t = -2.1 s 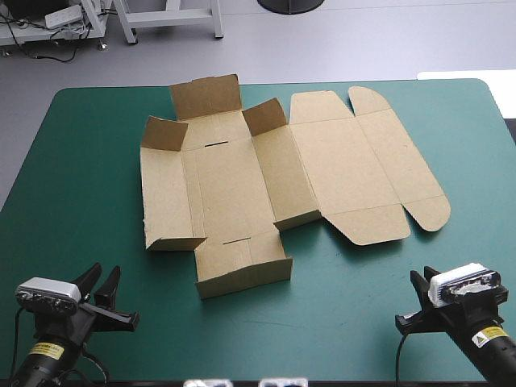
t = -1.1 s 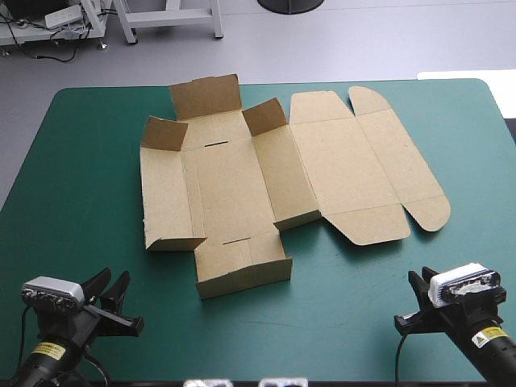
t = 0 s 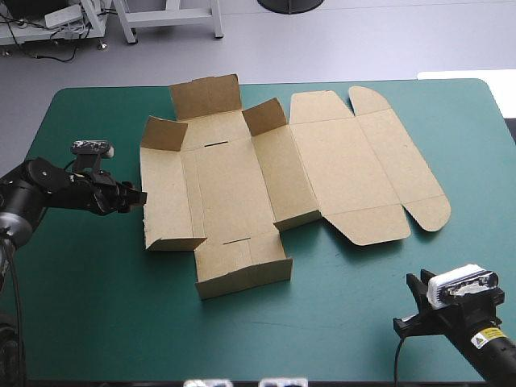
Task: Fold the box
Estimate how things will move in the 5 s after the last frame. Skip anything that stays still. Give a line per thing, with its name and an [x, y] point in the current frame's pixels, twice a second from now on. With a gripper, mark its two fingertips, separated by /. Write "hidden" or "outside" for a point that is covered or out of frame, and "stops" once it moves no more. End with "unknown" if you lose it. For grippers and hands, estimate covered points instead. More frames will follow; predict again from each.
brown cardboard box: [282, 179] [282, 179] [282, 179] [283, 179] [283, 180] [280, 179] [269, 192] [252, 212] [248, 236] [252, 260] [258, 265]
left gripper: [142, 196]/[138, 206] [154, 198]/[147, 203] [162, 194]/[154, 201] [173, 195]/[165, 203] [181, 202]/[176, 206] [173, 194]/[170, 197] [166, 174]/[163, 175] [162, 151]/[160, 149] [188, 160]/[187, 156] [229, 185]/[229, 179] [242, 190]/[242, 184]
right gripper: [408, 274]/[422, 270] [407, 274]/[421, 270] [407, 274]/[421, 270] [408, 273]/[422, 268] [408, 272]/[422, 267] [407, 273]/[421, 268] [410, 260]/[425, 255] [416, 239]/[431, 234] [425, 222]/[441, 217] [434, 204]/[451, 200] [417, 162]/[429, 157]

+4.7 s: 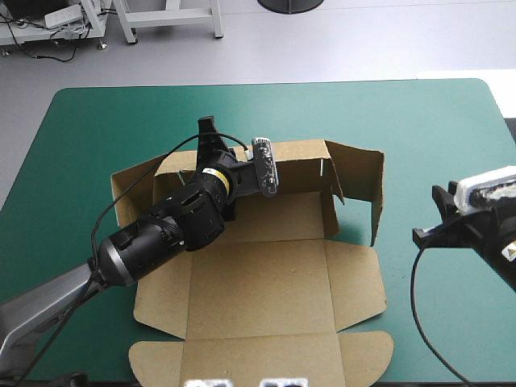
left gripper: [233, 193]/[233, 187] [246, 189]/[246, 183] [245, 188]/[245, 183] [245, 188]/[245, 182] [248, 189]/[248, 184] [251, 190]/[251, 184] [251, 189]/[251, 184] stops
right gripper: [434, 186]/[451, 181] [410, 151]/[419, 146] [380, 162]/[386, 156] [357, 174]/[361, 167] [350, 191]/[354, 182] [349, 193]/[355, 181] [355, 161]/[363, 150] [357, 161]/[362, 151] [349, 177]/[357, 166] [341, 193]/[353, 180] [333, 209]/[349, 195]

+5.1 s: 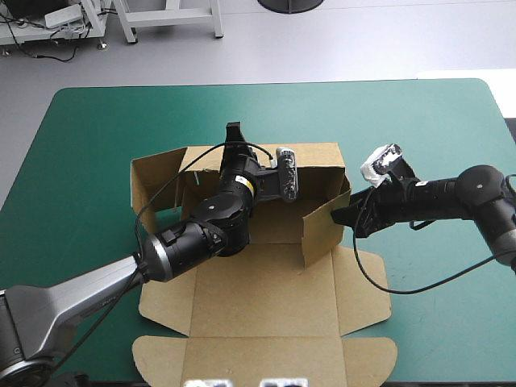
left gripper: [251, 185]/[251, 180] [253, 186]/[253, 181] [252, 186]/[252, 180] [254, 190]/[254, 184] [256, 191]/[256, 185] [259, 192]/[259, 186] [260, 194]/[260, 189] [260, 195]/[260, 189] [258, 192]/[258, 186] [259, 193]/[259, 187] [259, 200]/[256, 185]
right gripper: [331, 214]/[348, 198] [327, 219]/[346, 204] [321, 206]/[342, 191] [323, 209]/[344, 194] [321, 212]/[342, 195] [321, 203]/[344, 189] [312, 196]/[337, 187] [319, 196]/[340, 189] [321, 214]/[346, 199] [322, 201]/[346, 192] [331, 197]/[353, 189]

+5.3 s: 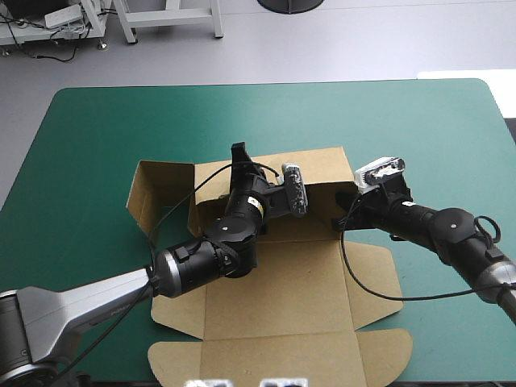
brown cardboard box: [268, 266] [274, 270] [278, 273] [282, 276] [287, 279] [292, 278] [297, 271] [302, 267] [305, 263] [301, 256] [301, 251]
left gripper: [260, 203]/[254, 184] [260, 213]/[252, 188] [233, 200]/[219, 178] [205, 187]/[185, 168] [173, 170]/[147, 156] [141, 166]/[115, 158] [126, 195]/[101, 188] [107, 200]/[79, 196] [91, 203]/[61, 202] [93, 203]/[64, 202] [97, 203]/[68, 202]
right gripper: [335, 195]/[356, 188] [335, 195]/[356, 188] [337, 195]/[354, 189] [339, 195]/[353, 190] [345, 198]/[355, 193] [359, 200]/[368, 197] [375, 192]/[383, 189] [360, 171]/[367, 168] [347, 156]/[354, 154] [344, 163]/[352, 161] [344, 168]/[353, 165]

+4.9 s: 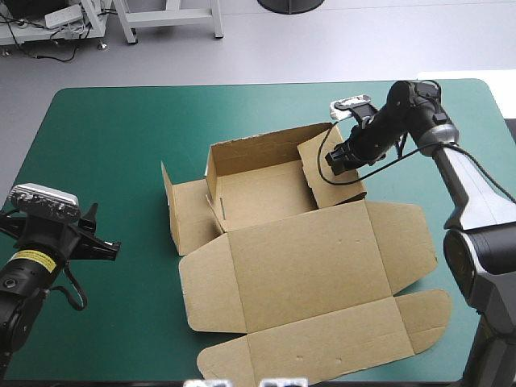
brown cardboard box: [300, 252] [305, 248] [311, 252] [318, 276] [317, 275] [317, 272] [317, 265] [318, 248] [319, 231] [318, 225] [316, 220]
left gripper: [96, 203]/[67, 202] [99, 203]/[70, 201] [99, 202]/[71, 200] [95, 201]/[67, 200] [95, 202]/[68, 200] [96, 202]/[69, 200] [98, 202]/[71, 201] [101, 202]/[74, 201] [103, 202]/[77, 202] [137, 206]/[119, 198] [170, 208]/[161, 195]
right gripper: [342, 168]/[351, 165] [352, 167]/[360, 165] [361, 175]/[369, 173] [367, 208]/[375, 206] [364, 212]/[375, 208] [353, 210]/[369, 205] [349, 200]/[366, 196] [361, 177]/[374, 173] [373, 153]/[381, 150] [377, 149]/[385, 145] [381, 144]/[389, 141]

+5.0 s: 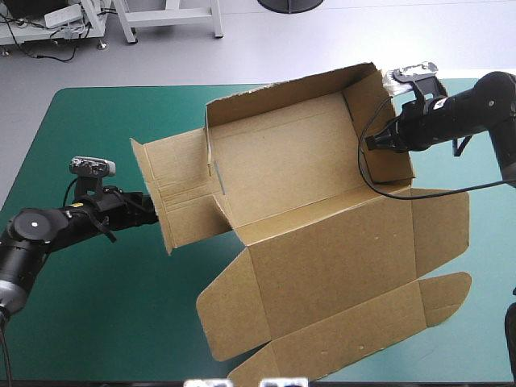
brown cardboard box: [316, 220] [319, 222] [319, 218] [305, 217] [292, 219] [275, 225] [274, 227] [271, 230] [273, 243] [278, 263] [281, 276]
left gripper: [169, 209]/[160, 195] [179, 197]/[174, 184] [190, 179]/[187, 168] [198, 170]/[197, 163] [198, 176]/[197, 168] [193, 172]/[192, 165] [201, 177]/[200, 171] [197, 179]/[186, 177] [201, 187]/[186, 187] [209, 201]/[198, 201] [214, 209]/[205, 209]
right gripper: [381, 144]/[389, 141] [379, 145]/[386, 142] [376, 143]/[383, 139] [358, 142]/[365, 139] [343, 143]/[351, 140] [327, 148]/[335, 146] [322, 150]/[330, 148] [320, 152]/[329, 149] [324, 167]/[333, 165] [333, 193]/[342, 191] [338, 209]/[347, 207]

